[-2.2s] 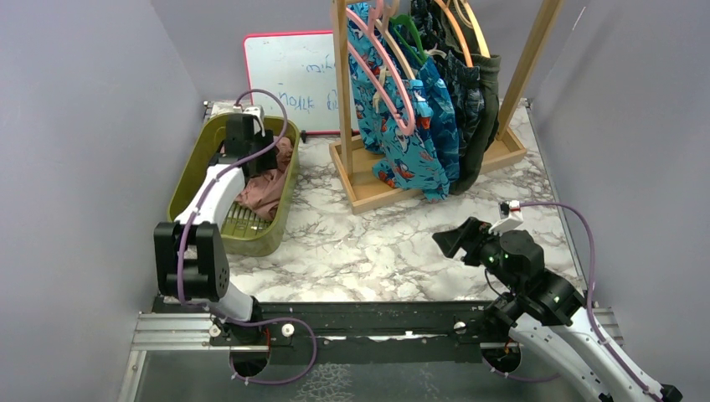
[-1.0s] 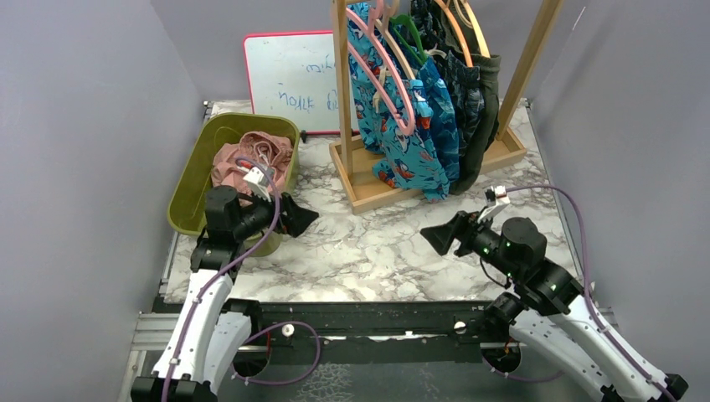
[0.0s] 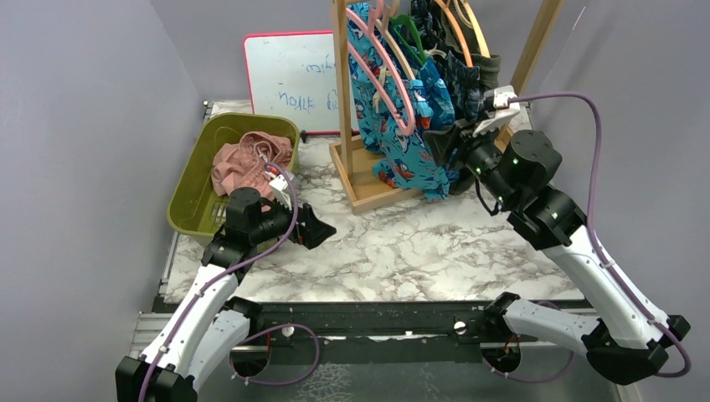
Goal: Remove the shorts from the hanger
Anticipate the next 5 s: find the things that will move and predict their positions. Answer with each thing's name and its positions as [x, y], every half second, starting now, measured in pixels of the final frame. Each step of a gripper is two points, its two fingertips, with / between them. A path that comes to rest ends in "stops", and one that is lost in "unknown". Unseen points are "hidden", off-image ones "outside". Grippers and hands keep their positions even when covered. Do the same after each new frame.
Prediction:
light blue shark-print shorts: [397, 120] [398, 119] [398, 118] [397, 118] [396, 118] [395, 117] [394, 115] [393, 115] [398, 140] [401, 182] [399, 208]
beige hanger: [391, 53] [389, 51] [388, 49] [387, 48] [386, 48] [388, 47] [390, 46] [410, 51] [420, 96] [422, 164] [416, 204]
robot's left gripper: [316, 215]/[336, 228] [315, 215]/[335, 228] [315, 216]/[335, 229] [315, 216]/[335, 229] [315, 216]/[335, 229] [315, 216]/[335, 229] [315, 217]/[335, 229] [314, 217]/[335, 229] [311, 217]/[333, 229] [312, 219]/[334, 230] [302, 211]/[326, 223]
robot's right gripper: [426, 132]/[442, 127] [410, 109]/[424, 104] [396, 98]/[418, 88] [397, 108]/[424, 98] [398, 98]/[422, 89] [392, 98]/[397, 96] [402, 96]/[405, 95] [415, 100]/[418, 100] [429, 151]/[432, 151] [437, 224]/[439, 223] [430, 256]/[431, 255]

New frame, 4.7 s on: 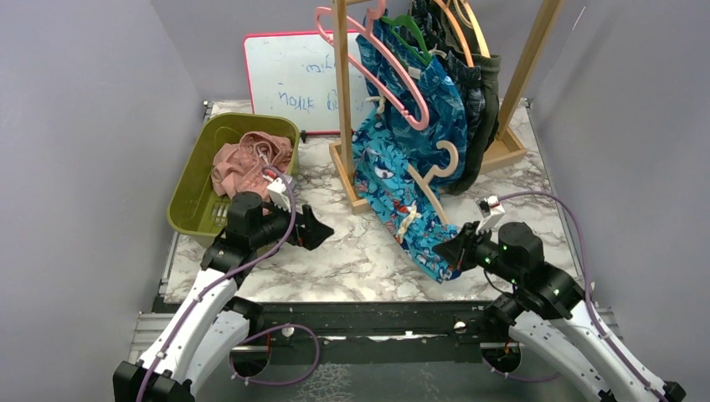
light blue shark-print shorts: [403, 200] [396, 213] [394, 224] [391, 240] [391, 244] [392, 248] [393, 248] [386, 243] stops
beige hanger: [423, 192] [412, 212] [408, 228] [408, 235] [401, 236] [394, 236] [394, 236] [386, 227] [385, 223] [387, 221] [387, 211]
robot's left gripper: [310, 218]/[333, 229] [301, 211]/[326, 221] [297, 209]/[323, 218] [295, 210]/[321, 220] [332, 218]/[348, 230] [350, 222]/[374, 231] [355, 213]/[355, 213] [332, 197]/[332, 197] [328, 202]/[328, 202] [323, 198]/[323, 198] [319, 188]/[319, 188]
robot's right gripper: [434, 247]/[436, 247] [427, 265]/[428, 264] [431, 282]/[432, 281] [435, 290]/[435, 289] [421, 290]/[422, 290] [418, 287]/[419, 286] [421, 286]/[422, 285] [417, 279]/[418, 278] [425, 270]/[426, 269] [428, 277]/[429, 275] [435, 269]/[436, 267]

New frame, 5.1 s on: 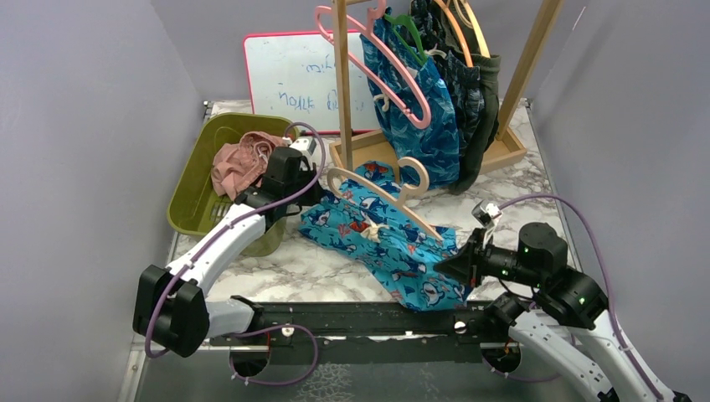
light blue shark-print shorts: [387, 239] [399, 244] [400, 245] [401, 246] [401, 247] [401, 247] [398, 242] [396, 238] stops
beige hanger: [387, 209] [377, 208] [375, 211] [373, 214] [371, 214] [367, 212] [350, 189] [343, 182] [321, 181] [324, 186] [342, 194]
robot's left gripper: [321, 191]/[321, 191] [314, 203]/[333, 206] [352, 210]/[378, 222] [360, 197]/[388, 210] [376, 197]/[382, 201] [371, 194]/[375, 196] [359, 169]/[362, 171] [346, 159]/[350, 161] [316, 154]/[321, 155] [307, 158]/[312, 159] [348, 171]/[352, 172]
robot's right gripper: [435, 266]/[436, 264] [422, 256]/[423, 255] [411, 255]/[413, 254] [410, 259]/[411, 258] [411, 261]/[412, 260] [409, 261]/[415, 256] [418, 249]/[421, 248] [435, 238]/[435, 238] [410, 239]/[410, 239] [390, 218]/[390, 218] [418, 225]/[439, 226]

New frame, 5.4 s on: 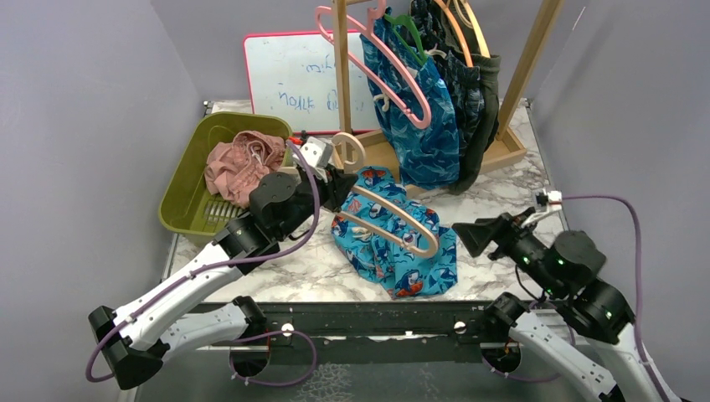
beige hanger: [357, 201] [365, 205] [373, 209] [390, 207] [406, 189] [423, 182] [422, 159] [411, 128] [396, 99] [385, 77] [374, 59]
robot's left gripper: [353, 173]/[356, 175] [371, 183]/[375, 185] [372, 183]/[376, 185] [355, 174]/[383, 190] [309, 179]/[343, 188] [298, 180]/[334, 187] [307, 184]/[342, 191] [310, 183]/[345, 190] [321, 187]/[354, 196] stops
robot's right gripper: [454, 223]/[474, 219] [423, 255]/[433, 240] [427, 249]/[427, 248] [438, 244]/[439, 243] [460, 233]/[460, 233] [477, 231]/[478, 231] [473, 210]/[474, 210] [458, 181]/[459, 180] [437, 150]/[438, 149] [427, 124]/[428, 124] [409, 103]/[410, 103]

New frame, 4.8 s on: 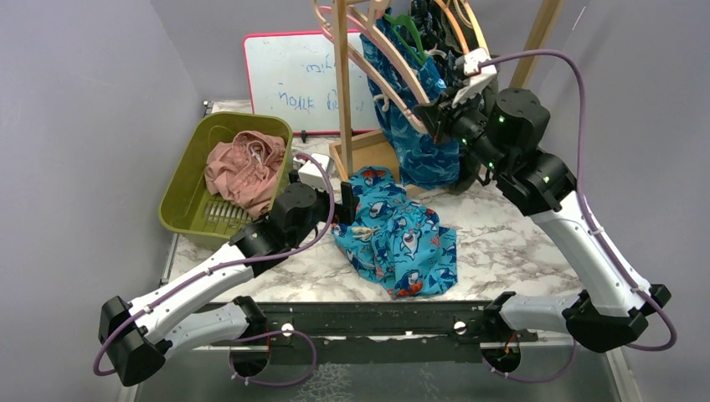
light blue shark-print shorts: [394, 237] [394, 237] [394, 237] [396, 236] [393, 232] [381, 225] [368, 218] [340, 204] [266, 167] [222, 167] [206, 175]
robot's left gripper: [325, 189]/[357, 197] [325, 189]/[357, 197] [335, 196]/[366, 207] [367, 223]/[392, 238] [383, 227]/[406, 240] [375, 245]/[375, 245] [354, 235]/[354, 235] [327, 183]/[327, 183] [244, 126]/[244, 126] [227, 174]/[227, 174] [199, 183]/[199, 183]
robot's right gripper: [417, 106]/[418, 105] [401, 110]/[403, 109] [409, 150]/[432, 137] [435, 221]/[456, 217] [440, 235]/[460, 236] [443, 237]/[462, 238] [446, 239]/[464, 238] stops

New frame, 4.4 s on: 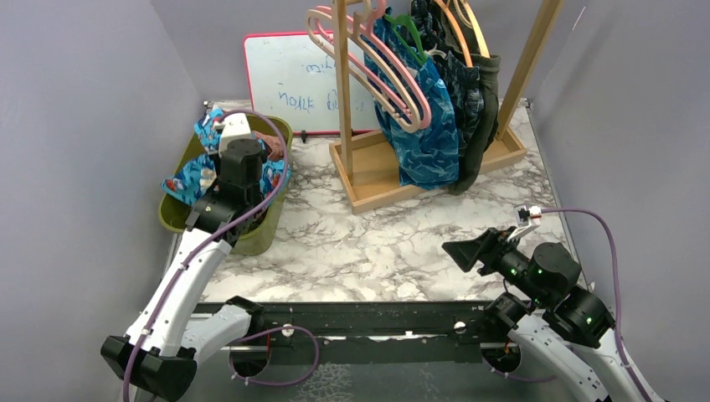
light blue shark-print shorts: [224, 165] [208, 174] [224, 194] stops
robot's left gripper: [227, 163]/[227, 163] [207, 184]/[207, 184] [225, 194]/[225, 194] [246, 204]/[248, 204] [218, 197]/[253, 186] [252, 203]/[282, 193] [242, 181]/[275, 174] [299, 196]/[319, 204] [303, 212]/[322, 223] [292, 207]/[315, 217] [293, 206]/[316, 216]
robot's right gripper: [445, 243]/[462, 241] [445, 243]/[462, 241] [445, 243]/[462, 241] [445, 243]/[462, 241] [450, 236]/[468, 237] [452, 235]/[465, 236] [448, 230]/[465, 229] [447, 202]/[469, 199] [438, 158]/[456, 154] [437, 119]/[457, 114] [440, 99]/[455, 95]

